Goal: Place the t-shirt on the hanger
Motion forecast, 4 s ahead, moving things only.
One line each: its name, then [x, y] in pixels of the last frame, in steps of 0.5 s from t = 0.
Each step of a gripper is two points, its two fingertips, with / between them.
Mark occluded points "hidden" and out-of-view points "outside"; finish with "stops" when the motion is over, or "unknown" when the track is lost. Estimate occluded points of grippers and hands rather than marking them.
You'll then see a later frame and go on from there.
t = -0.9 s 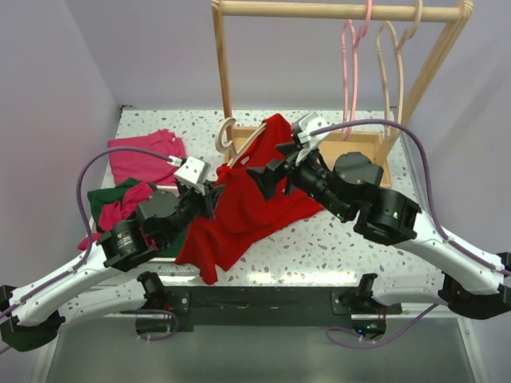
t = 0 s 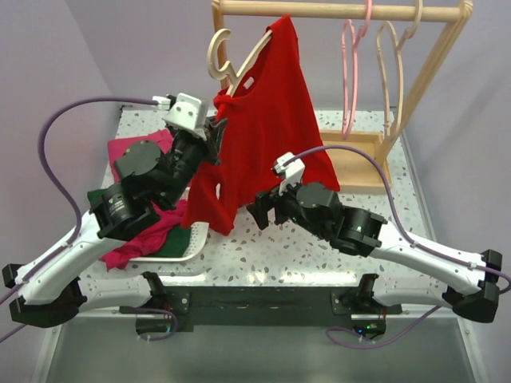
red t-shirt: [259, 136] [259, 150] [265, 133] [266, 125] [266, 124] [265, 124] [262, 125] [258, 126] [255, 128]
cream hanger: [237, 75] [247, 91] [251, 62] [253, 47] [252, 46] [251, 45] [250, 46] stops
robot's left gripper: [223, 116]/[224, 117] [232, 125]/[233, 125] [237, 96]/[239, 96] [242, 73]/[243, 74] [240, 71]/[241, 71] [240, 71]/[241, 71] [216, 65]/[242, 74] [225, 103]/[254, 119] [253, 176]/[276, 193]
robot's right gripper: [248, 206]/[271, 190] [245, 217]/[265, 204] [250, 222]/[269, 209] [258, 223]/[277, 210] [261, 223]/[281, 210] [262, 223]/[281, 210] [266, 226]/[288, 212] [275, 223]/[299, 211] [288, 222]/[315, 215]

